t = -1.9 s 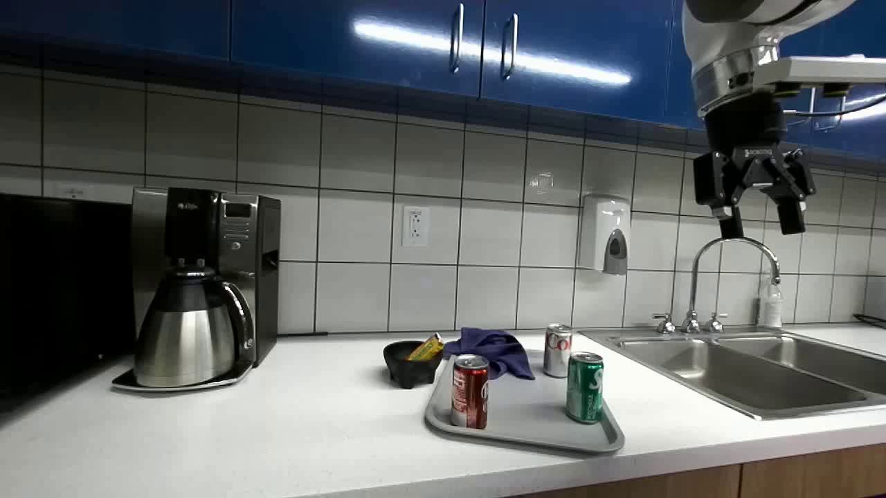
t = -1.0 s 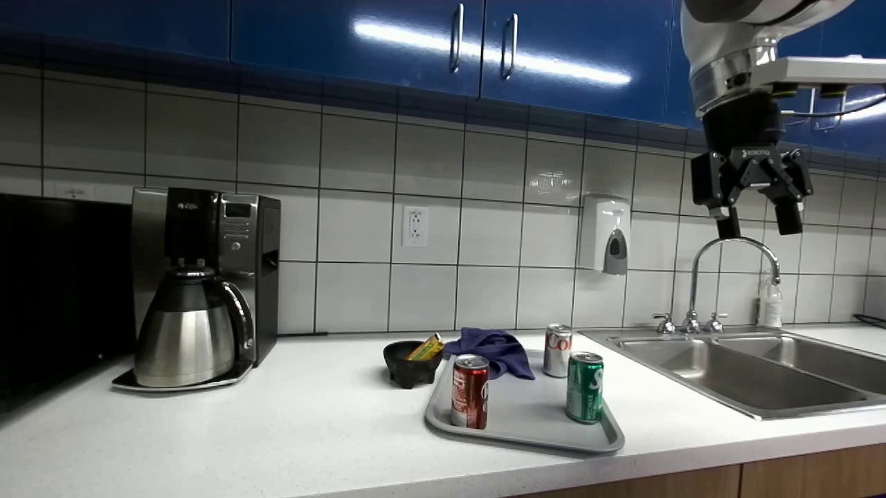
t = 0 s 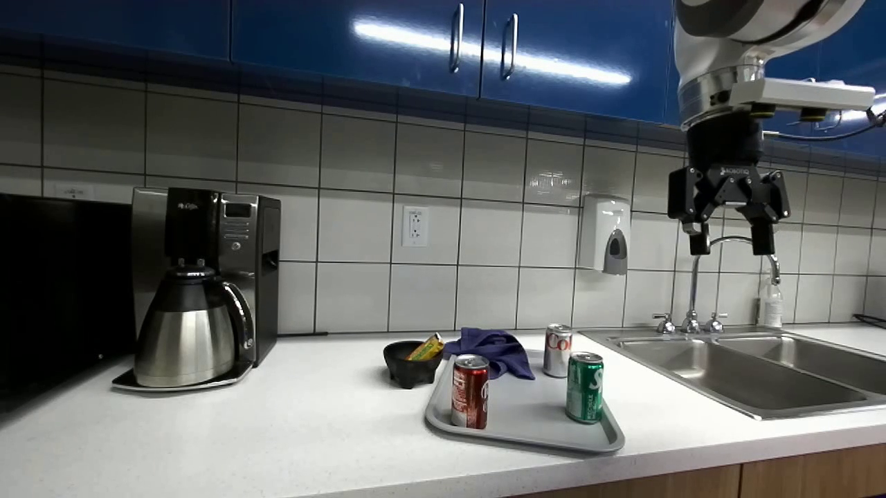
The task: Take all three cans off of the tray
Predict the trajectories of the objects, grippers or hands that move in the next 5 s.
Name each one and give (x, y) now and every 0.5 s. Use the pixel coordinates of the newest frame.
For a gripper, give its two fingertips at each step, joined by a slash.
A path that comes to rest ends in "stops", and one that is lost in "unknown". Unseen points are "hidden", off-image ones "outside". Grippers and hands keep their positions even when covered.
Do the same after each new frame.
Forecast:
gripper: (760, 254)/(705, 255) (737, 276)/(683, 276) (718, 299)/(666, 300) (705, 321)/(654, 324) (691, 343)/(639, 346) (670, 354)/(618, 358) (654, 363)/(603, 367) (639, 370)/(588, 374) (626, 375)/(575, 378) (616, 378)/(565, 380) (613, 379)/(563, 381)

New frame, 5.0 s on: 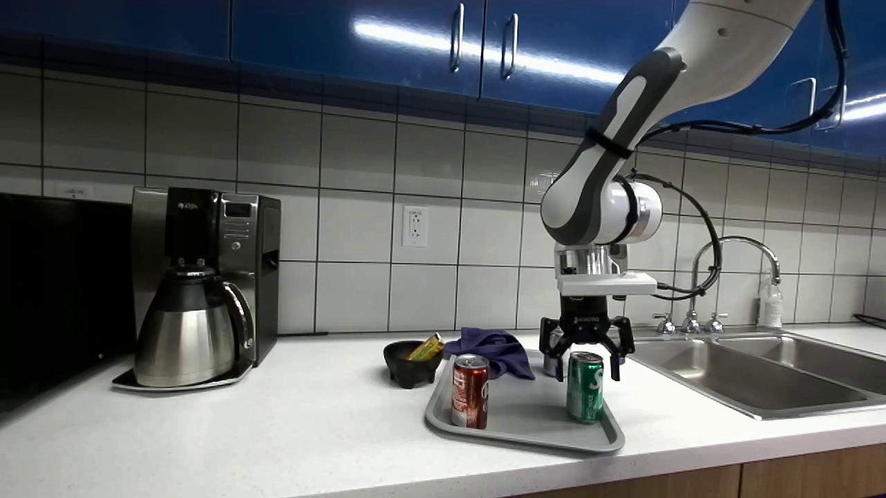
green soda can: (584, 387) (584, 387) (586, 387) (586, 386) (583, 371) (594, 362) (616, 362) (639, 360) (652, 361) (648, 367) (647, 373)
gripper: (613, 379)/(563, 381) (614, 380)/(564, 381) (608, 384)/(570, 385) (605, 384)/(571, 385) (601, 370)/(568, 370) (612, 363)/(578, 362) (636, 363)/(600, 361) (659, 362)/(623, 359) (672, 364)/(636, 361) (667, 369)/(632, 366) (666, 376)/(632, 373)

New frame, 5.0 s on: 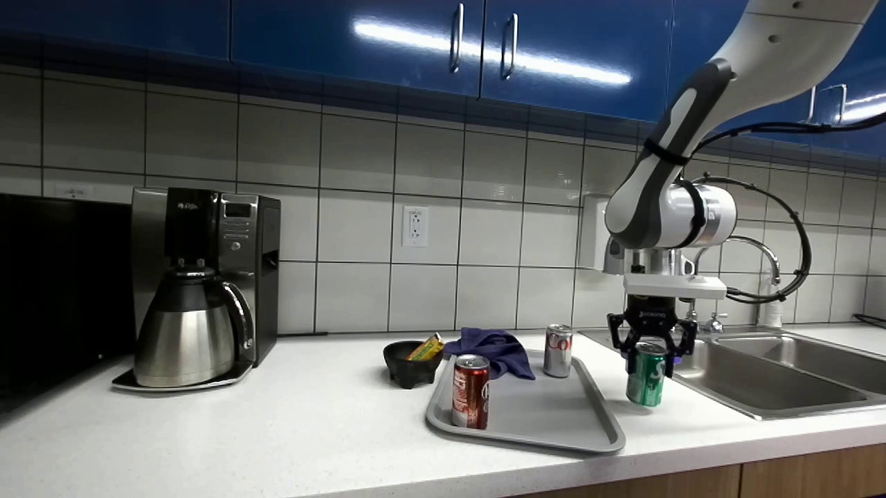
gripper: (666, 376)/(632, 373) (670, 375)/(627, 372) (672, 368)/(622, 364) (671, 358)/(621, 354) (667, 344)/(618, 340) (661, 336)/(613, 331) (645, 329)/(598, 324) (624, 329)/(579, 325) (607, 335)/(563, 331) (588, 339)/(547, 336) (572, 345)/(532, 341)

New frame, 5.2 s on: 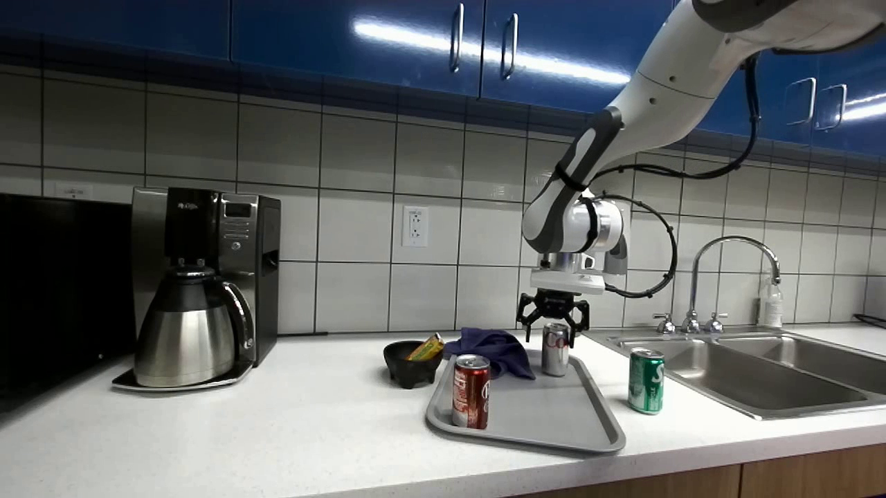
silver soda can: (555, 350) (555, 350) (555, 350) (556, 350) (556, 350) (558, 345) (572, 338) (590, 336) (602, 338) (613, 340) (617, 348)
gripper: (569, 346)/(530, 342) (570, 344)/(531, 339) (575, 343)/(536, 339) (573, 345)/(543, 342) (571, 346)/(545, 343) (572, 341)/(546, 338) (585, 334)/(558, 330) (605, 334)/(577, 330) (622, 336)/(594, 332) (628, 338)/(600, 334) (634, 346)/(605, 341)

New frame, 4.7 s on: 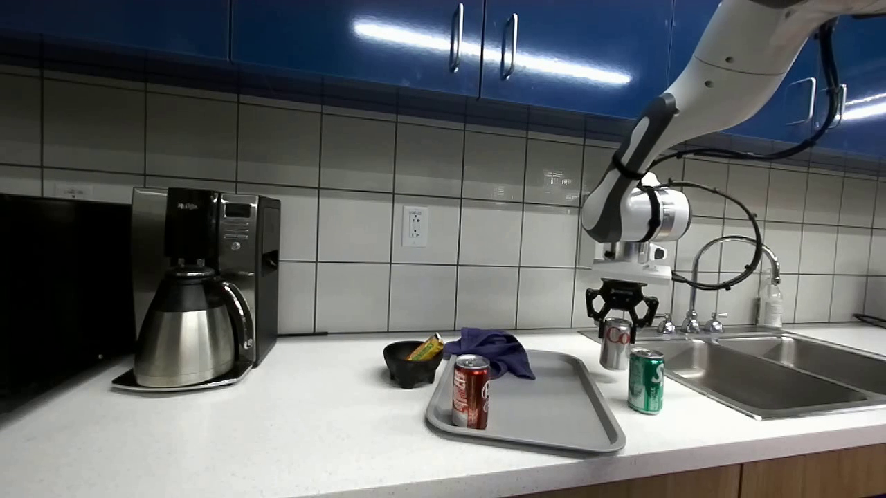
gripper: (631, 341)/(602, 337) (635, 348)/(606, 344) (637, 353)/(607, 349) (643, 346)/(600, 340) (641, 334)/(599, 328) (639, 320)/(596, 313) (620, 312)/(577, 306) (592, 314)/(548, 308) (559, 317)/(514, 313) (532, 320)/(487, 318) (515, 329)/(470, 328)

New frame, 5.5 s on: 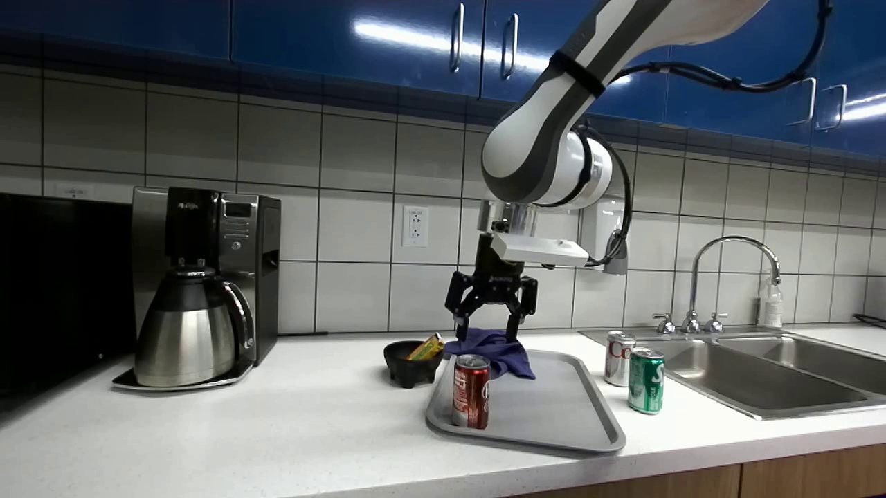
red soda can: (471, 393) (471, 393) (471, 393) (471, 393) (471, 393) (471, 393) (470, 393) (469, 392) (466, 390) (459, 386) (451, 383)
gripper: (507, 337)/(463, 340) (505, 349)/(463, 354) (503, 359)/(461, 365) (502, 368)/(460, 376) (498, 372)/(457, 382) (494, 373)/(454, 384) (488, 375)/(451, 385) (482, 379)/(456, 387) (480, 376)/(453, 383) (477, 366)/(450, 373) (470, 362)/(443, 369)

